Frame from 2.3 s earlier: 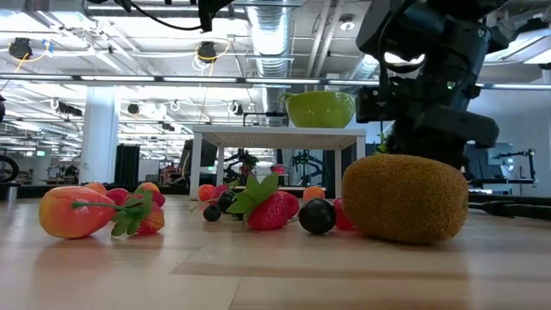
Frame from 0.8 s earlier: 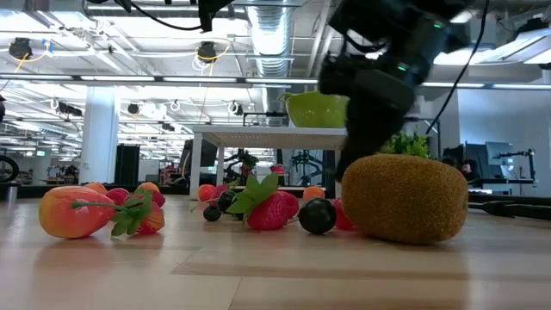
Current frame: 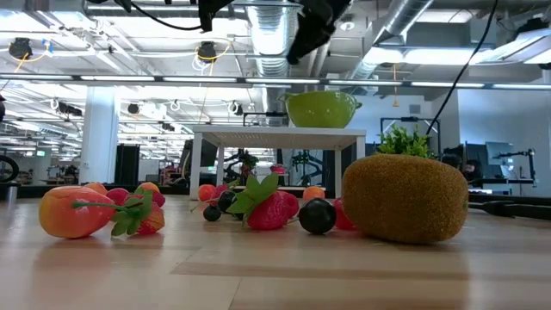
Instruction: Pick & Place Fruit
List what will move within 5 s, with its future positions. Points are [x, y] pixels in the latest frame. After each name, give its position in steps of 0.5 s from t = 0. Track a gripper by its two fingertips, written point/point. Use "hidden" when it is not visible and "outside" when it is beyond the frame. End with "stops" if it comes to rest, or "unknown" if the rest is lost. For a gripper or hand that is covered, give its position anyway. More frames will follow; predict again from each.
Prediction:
small dark berry: [294, 59] [324, 77] [341, 88] hidden hidden hidden hidden hidden hidden hidden hidden
robot's right gripper: [290, 62]/[291, 63] [330, 92]/[332, 92] [335, 99]/[336, 99] [328, 96]/[332, 97] [325, 92]/[328, 93] [345, 73]/[346, 77] [365, 71]/[368, 73] [379, 136]/[387, 138] [374, 164]/[384, 166] [375, 166]/[385, 167] [378, 195]/[391, 195]

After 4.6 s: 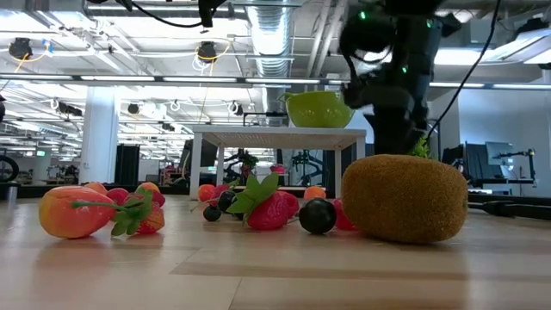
red strawberry: hidden hidden hidden hidden hidden hidden [310, 126] [298, 81] [312, 65] [338, 87] [337, 88]
robot's right gripper: [379, 174]/[390, 174] [387, 201]/[398, 201] [393, 211]/[404, 211] [380, 207]/[393, 209] [383, 208]/[393, 209] [383, 208]/[392, 209] [319, 163]/[329, 172] [270, 66]/[277, 76] [305, 75]/[311, 80] [327, 96]/[335, 98] [325, 94]/[333, 98]

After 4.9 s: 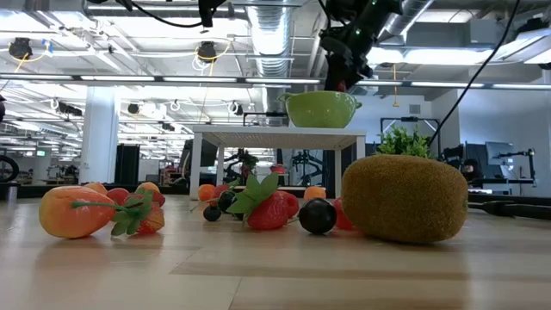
robot's right gripper: [326, 95]/[333, 98] [323, 93]/[333, 98] [309, 74]/[315, 81] [308, 73]/[308, 81] [331, 79]/[334, 95] [345, 129]/[355, 146] [344, 190]/[358, 199] [355, 197]/[369, 201] [378, 232]/[388, 227] [384, 231]/[388, 228] [383, 230]/[385, 228]

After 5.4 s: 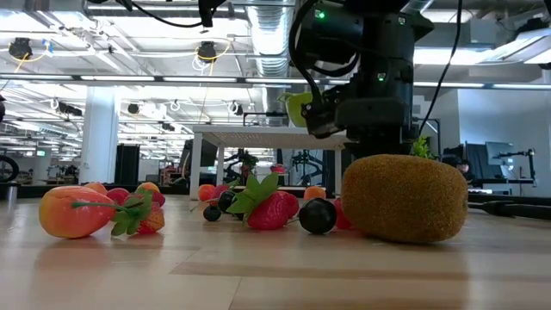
small red raspberry: hidden hidden hidden hidden hidden hidden hidden hidden [311, 107] [331, 42] [324, 64]
robot's right gripper: [381, 231]/[384, 228] [368, 230]/[376, 226] [354, 226]/[367, 224] [351, 226]/[362, 223] [356, 226]/[364, 224] [359, 226]/[366, 224] [331, 199]/[338, 199] [316, 162]/[320, 161] [308, 111]/[310, 110] [325, 48]/[330, 48] [319, 69]/[324, 71]

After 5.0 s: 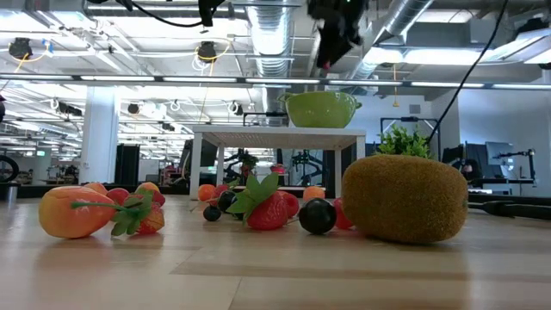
brown kiwi: [405, 199] [405, 199] [405, 199] [405, 199] [405, 199] [405, 199] [405, 199] [405, 199] [405, 199] [409, 199] [421, 198]
robot's right gripper: [319, 69]/[324, 71] [320, 108]/[325, 109] [322, 110]/[329, 111] [344, 67]/[349, 73] outside/[358, 5] outside [371, 31]/[380, 58] [320, 55]/[348, 83] [315, 135]/[340, 145] [341, 167]/[354, 169] [348, 187]/[353, 188]

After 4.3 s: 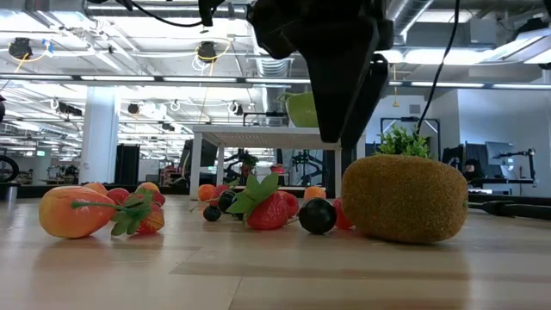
brown kiwi: [405, 199] [416, 199] [428, 198] [442, 198] [457, 199] [473, 200] [479, 200] stops
red cherry: [348, 213] [347, 213] [346, 213] [346, 213] [346, 213] [345, 213] [345, 213] [345, 213] [345, 213] [335, 212] [327, 211]
robot's right gripper: [328, 142]/[345, 149] [346, 183]/[356, 185] [349, 187]/[348, 187] [355, 213]/[350, 215] [380, 228]/[371, 223] [378, 228]/[374, 226] [385, 229]/[380, 227] [388, 231]/[370, 227] [370, 225]/[357, 220] [347, 222]/[337, 218] [341, 221]/[328, 217]

